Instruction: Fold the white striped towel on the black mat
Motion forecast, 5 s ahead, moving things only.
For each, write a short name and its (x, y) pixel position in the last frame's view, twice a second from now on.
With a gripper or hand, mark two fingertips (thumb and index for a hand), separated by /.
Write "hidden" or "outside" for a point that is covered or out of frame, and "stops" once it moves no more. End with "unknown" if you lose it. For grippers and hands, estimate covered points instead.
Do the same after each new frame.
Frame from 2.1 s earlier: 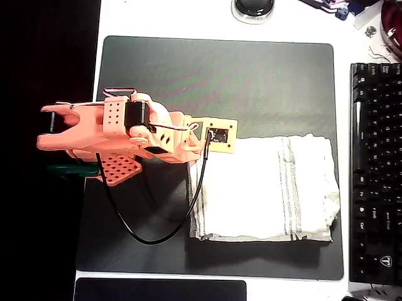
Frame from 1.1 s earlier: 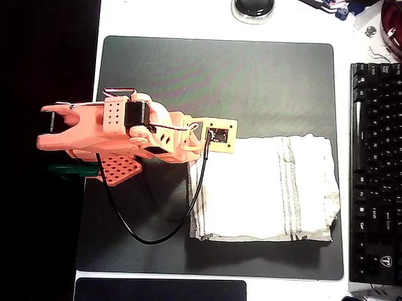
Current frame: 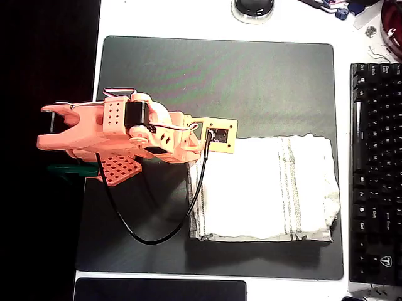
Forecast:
white striped towel: (263, 188) (263, 188) (263, 188) (263, 188) (263, 188) (263, 188) (263, 188) (263, 188) (263, 180) (263, 166) (263, 152)

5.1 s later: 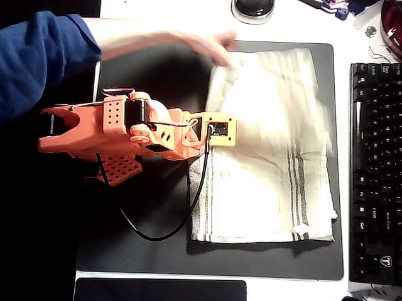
white striped towel: (263, 149) (259, 148) (257, 148) (257, 148) (257, 148) (257, 148) (257, 148) (257, 148) (258, 152) (260, 156) (262, 165)
orange robot gripper: (191, 142)/(192, 136) (190, 144)/(191, 138) (189, 123)/(189, 117) (195, 86)/(192, 78) (225, 53)/(219, 39) (237, 64)/(230, 47) (236, 66)/(231, 53) (232, 65)/(229, 59) (241, 75)/(239, 70) (254, 87)/(252, 82) (258, 116)/(257, 110)
human hand on the right: outside outside outside outside (5, 226)/(23, 199) (20, 235)/(45, 210) (24, 234)/(50, 211) (26, 231)/(52, 209) outside outside outside

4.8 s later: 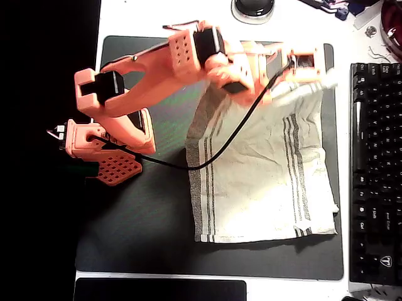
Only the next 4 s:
white striped towel: (261, 159) (263, 173) (264, 187) (265, 195) stops
orange robot gripper: (261, 95)/(260, 89) (252, 147)/(253, 140) (243, 200)/(247, 192) (236, 215)/(241, 203) (230, 147)/(231, 134) (206, 140)/(206, 132) (195, 141)/(195, 134) (191, 141)/(191, 135) (191, 141)/(191, 135)

